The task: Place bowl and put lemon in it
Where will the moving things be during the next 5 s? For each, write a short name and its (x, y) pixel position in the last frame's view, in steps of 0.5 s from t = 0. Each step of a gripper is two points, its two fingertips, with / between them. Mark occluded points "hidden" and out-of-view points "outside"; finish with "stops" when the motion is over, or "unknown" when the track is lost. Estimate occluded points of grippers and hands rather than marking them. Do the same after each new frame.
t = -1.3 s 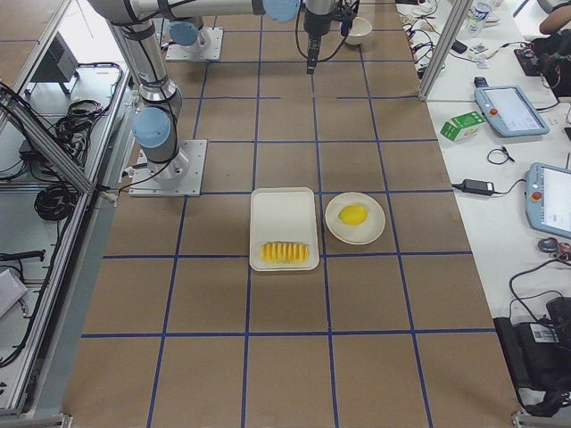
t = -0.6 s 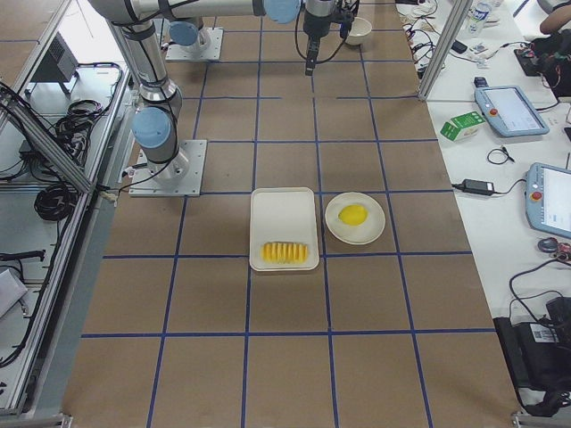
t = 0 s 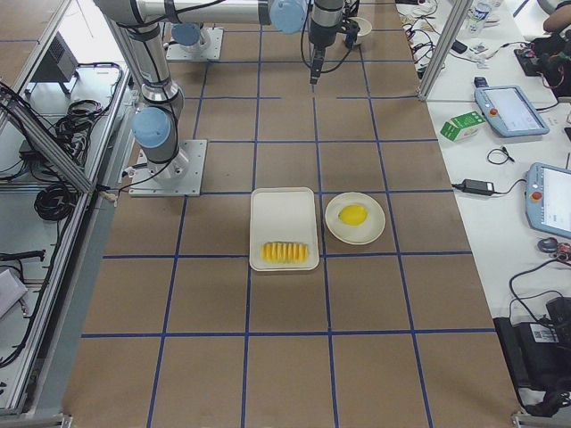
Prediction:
yellow lemon: (353, 215) (353, 215) (353, 215) (353, 215) (353, 215) (353, 215) (353, 215) (351, 208) (345, 184) (341, 155) (339, 126)
small white bowl: (356, 31) (356, 31) (356, 31) (356, 31) (356, 31) (356, 31) (355, 32) (348, 39) (333, 59) hidden hidden
robot's left gripper: outside outside (352, 0)/(353, 10) (357, 12)/(359, 21) (354, 23)/(356, 30) (354, 27)/(354, 27) (354, 24)/(354, 24) (348, 33)/(348, 33) (334, 57)/(334, 57) (321, 71)/(321, 71) (319, 77)/(319, 77)
robot's right gripper: (316, 64)/(313, 82) (334, 90)/(331, 109) (354, 144)/(356, 166) (362, 179)/(367, 201) (358, 194)/(362, 216) (354, 201)/(358, 224) (356, 207)/(358, 227) (354, 202)/(356, 218) (351, 179)/(351, 194) (347, 152)/(346, 167) (346, 112)/(344, 125)

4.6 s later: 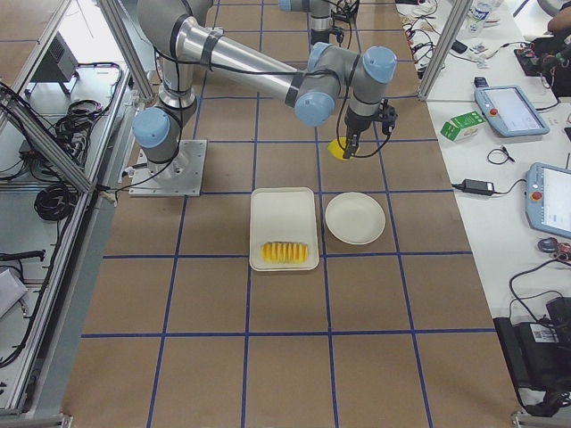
yellow lemon: (341, 148) (338, 120) (335, 92) (331, 80) (326, 76) (323, 80) (319, 84) stops
robot's left gripper: (320, 73)/(320, 73) (320, 76)/(320, 77) (324, 48)/(325, 57) (314, 3)/(313, 14) outside stops
robot's right gripper: (348, 145)/(346, 159) (345, 106)/(343, 118) (340, 87)/(339, 99) (336, 75)/(336, 86) (328, 72)/(329, 82) (323, 78)/(323, 88) (320, 79)/(320, 90) (325, 73)/(325, 89) (340, 76)/(338, 93) (336, 72)/(334, 90) (326, 62)/(324, 80)

